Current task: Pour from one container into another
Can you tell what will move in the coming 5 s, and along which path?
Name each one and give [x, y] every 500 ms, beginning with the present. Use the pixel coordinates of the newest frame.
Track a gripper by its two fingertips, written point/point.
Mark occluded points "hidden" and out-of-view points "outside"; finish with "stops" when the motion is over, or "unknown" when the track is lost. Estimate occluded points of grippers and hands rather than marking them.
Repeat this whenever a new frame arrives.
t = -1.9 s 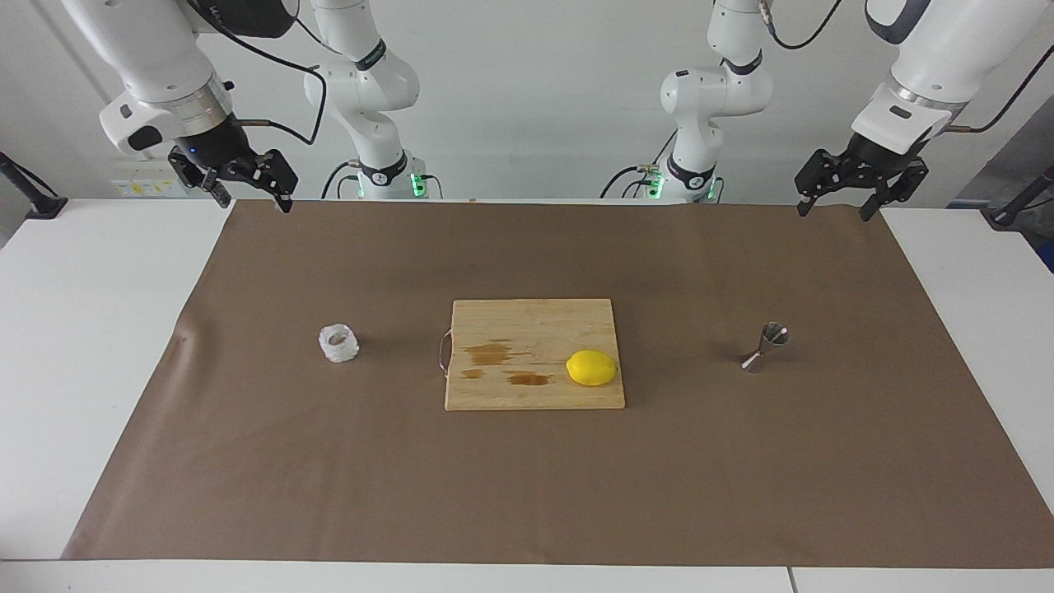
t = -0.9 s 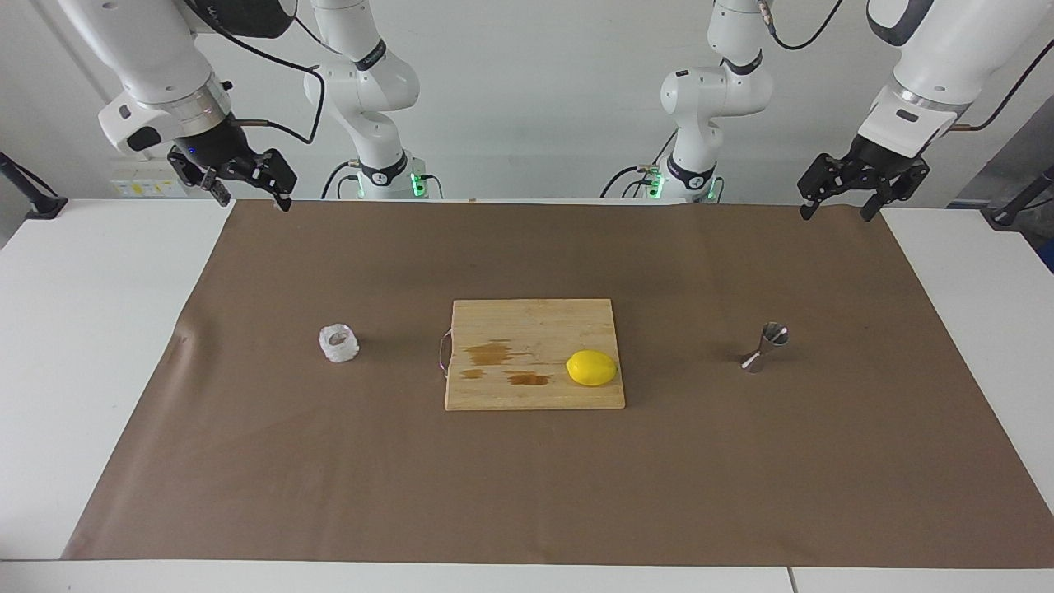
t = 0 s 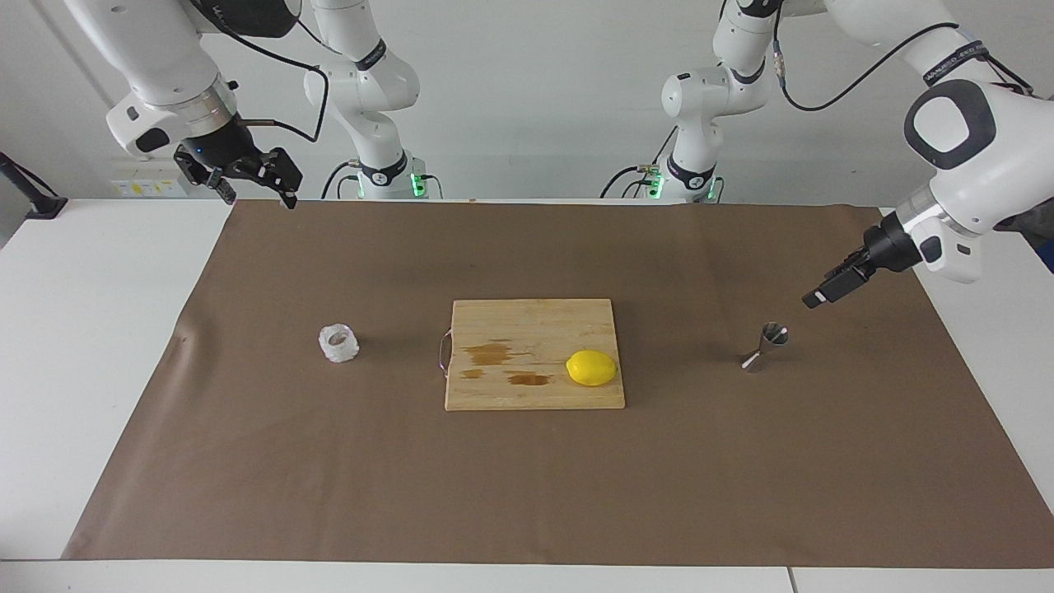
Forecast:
robot's left gripper: [809, 301]/[830, 280] [815, 332]/[814, 300] [810, 361]/[798, 322] [793, 368]/[777, 328] [783, 364]/[767, 325] [784, 363]/[767, 323] [784, 363]/[767, 324] [781, 360]/[766, 327] [778, 358]/[763, 327] stops

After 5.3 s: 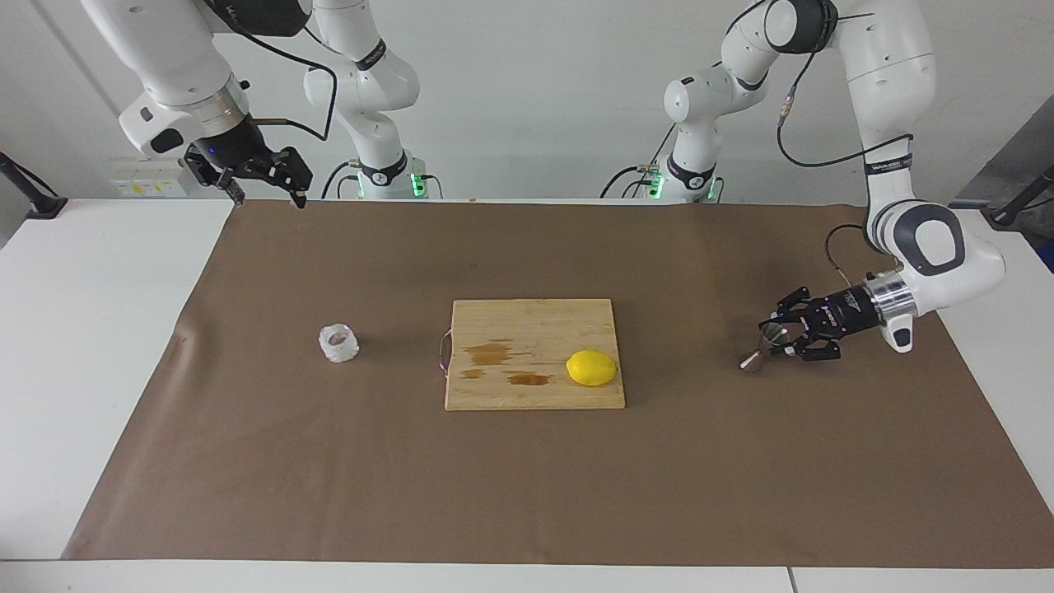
metal jigger: [762, 346] [762, 348] [724, 338] [643, 326] [555, 322] [521, 318] [505, 315] stops
robot's left gripper: [773, 353]/[763, 331] [774, 352]/[763, 330] [723, 342]/[715, 317] [645, 336]/[639, 310] [559, 330]/[552, 305] [515, 324]/[504, 300] [505, 321]/[493, 300] [504, 325]/[491, 304] [504, 327]/[493, 307] [512, 332]/[493, 299] [517, 334]/[495, 298]

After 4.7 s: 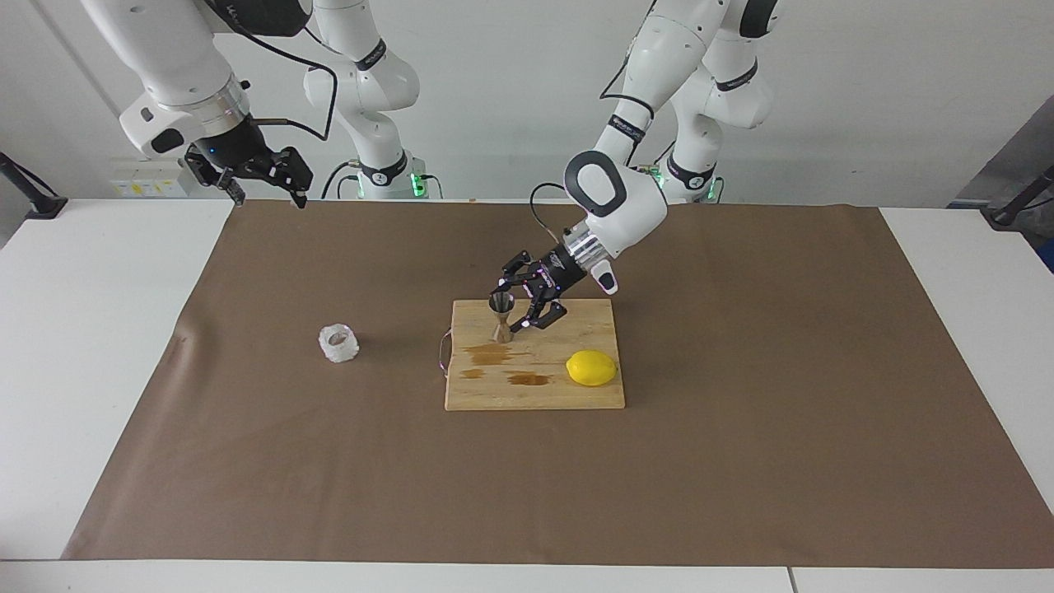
robot's left gripper: [516, 334]/[494, 297] [514, 330]/[492, 293] [514, 324]/[492, 288] [525, 322]/[507, 285] [567, 328]/[558, 288] [621, 335]/[620, 297] [657, 341]/[675, 312] [722, 344]/[755, 329] [757, 336]/[803, 334] [791, 302]/[842, 304] [802, 244]/[857, 248]
robot's right gripper: [244, 199]/[301, 202] [217, 200]/[274, 193] [215, 212]/[264, 190] [211, 245]/[253, 212] [225, 279]/[256, 241] [248, 325]/[276, 286] [290, 353]/[313, 314] [316, 361]/[333, 322] [333, 362]/[348, 323] [340, 363]/[353, 327] [347, 357]/[354, 336]

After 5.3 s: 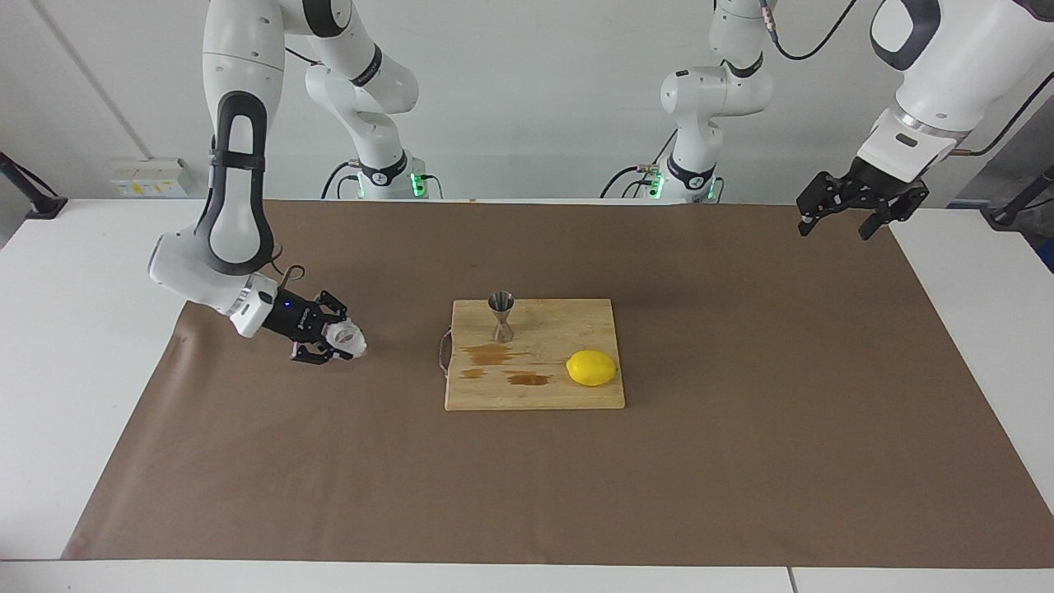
small clear glass cup: [346, 339] [359, 320] [426, 303] [459, 296] [478, 293] stops
robot's right gripper: [352, 356]/[360, 335] [375, 333]/[384, 310] [431, 324]/[439, 300] [458, 319]/[465, 295] [475, 315]/[481, 292] stops

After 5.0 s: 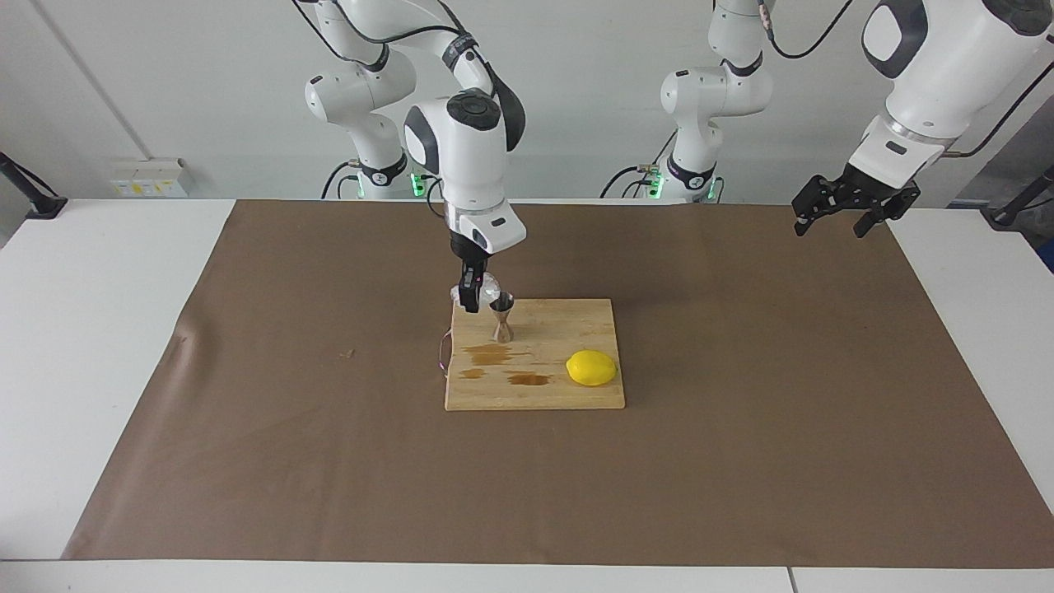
small clear glass cup: [476, 292] [476, 292] [485, 285] [479, 279] [444, 278] [382, 301] [352, 319] [344, 336] [349, 346] stops
robot's right gripper: [472, 311]/[477, 292] [473, 311]/[478, 292] [477, 305]/[483, 286] [472, 292]/[480, 272] [445, 301]/[456, 278] [372, 327]/[385, 304] [347, 338]/[357, 316] [351, 359]/[361, 339] [355, 365]/[365, 344] [345, 371]/[363, 335] [329, 356]/[346, 320]

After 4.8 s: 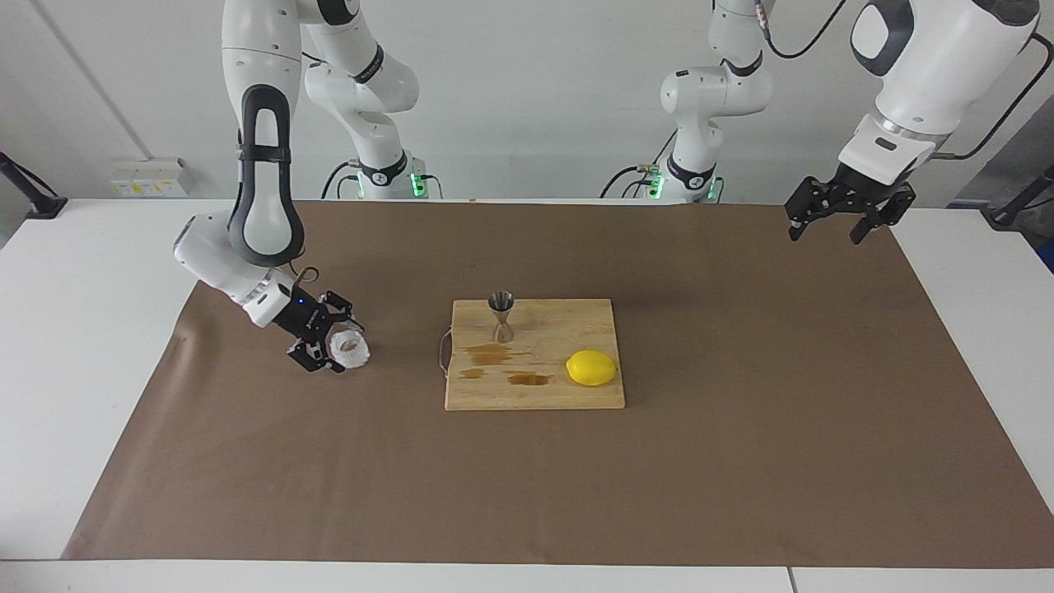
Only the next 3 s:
robot's right gripper: [338, 363]/[354, 326] [311, 347]/[329, 310] [272, 331]/[306, 294] [247, 314]/[296, 287] [233, 273]/[286, 267] [221, 212]/[275, 217] [228, 207]/[285, 213]

